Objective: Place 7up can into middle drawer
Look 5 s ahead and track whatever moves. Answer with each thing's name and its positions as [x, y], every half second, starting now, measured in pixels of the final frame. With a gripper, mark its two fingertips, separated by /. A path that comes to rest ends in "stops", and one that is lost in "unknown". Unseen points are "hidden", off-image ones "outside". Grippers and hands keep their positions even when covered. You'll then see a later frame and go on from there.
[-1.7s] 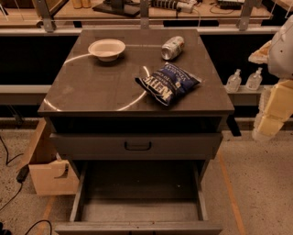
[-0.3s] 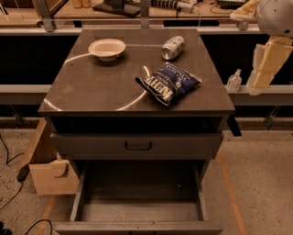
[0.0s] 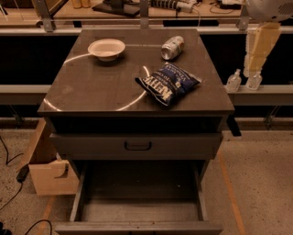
robot gripper: [224, 0]/[247, 76] [222, 0]/[246, 74] [218, 5]/[244, 73] [209, 11]/[238, 72] [193, 11]/[224, 67] [192, 6]/[221, 63] [190, 2]/[215, 59] [188, 0]/[209, 57] [188, 1]/[204, 59] [181, 4]/[198, 59] [175, 6]/[198, 57]

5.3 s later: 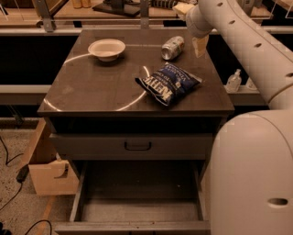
silver 7up can: [173, 48] [173, 48] [173, 48] [173, 48] [173, 48] [173, 48] [173, 48] [171, 48] [171, 47] [176, 41] [187, 29]
robot gripper: [173, 8]/[198, 57] [168, 8]/[197, 54] [160, 14]/[195, 53] [152, 22]/[193, 55] [149, 26]/[191, 56] [146, 30]/[190, 57] [146, 37]/[188, 60] [154, 45]/[181, 59] [158, 46]/[177, 56] [164, 38]/[183, 49] [177, 25]/[196, 38]

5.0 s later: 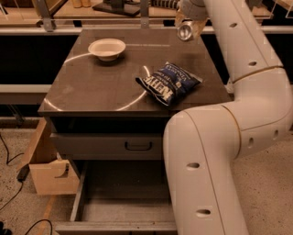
silver 7up can: [187, 29] [184, 25] [181, 21] [179, 21] [171, 24] [161, 30] [150, 36] [145, 46] [140, 56] [130, 74] [126, 107]
robot gripper: [177, 25]/[196, 38] [175, 17]/[193, 35] [174, 9]/[189, 31] [173, 8]/[187, 31] [166, 10]/[182, 36] [157, 13]/[174, 42] [147, 15]/[166, 49] [142, 26]/[160, 60] [137, 37]/[154, 70] [128, 54]/[144, 92] [124, 88]/[139, 125]

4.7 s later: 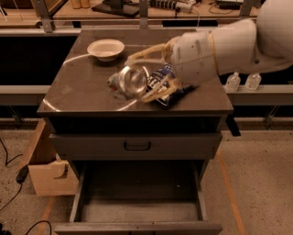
silver 7up can: [128, 83] [125, 120] [123, 130] [123, 135] [125, 164] [129, 178] [130, 184] [131, 186] [132, 189] [134, 193] [134, 195]
robot gripper: [126, 62]/[142, 101] [123, 102]/[137, 138] [121, 112]/[135, 148] [121, 118]/[134, 152] [125, 149]/[136, 181] [129, 166]/[138, 195] [131, 173]/[138, 200] [132, 175]/[138, 202] [133, 180]/[139, 205] [135, 184]/[141, 208] [134, 186]/[140, 208]

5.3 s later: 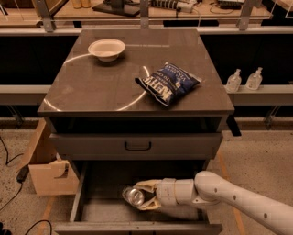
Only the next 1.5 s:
silver 7up can: [133, 196] [135, 193] [138, 191] [141, 188]
robot gripper: [134, 186]/[139, 208] [134, 182]/[138, 205] [139, 175]/[146, 211] [145, 168]/[154, 217]

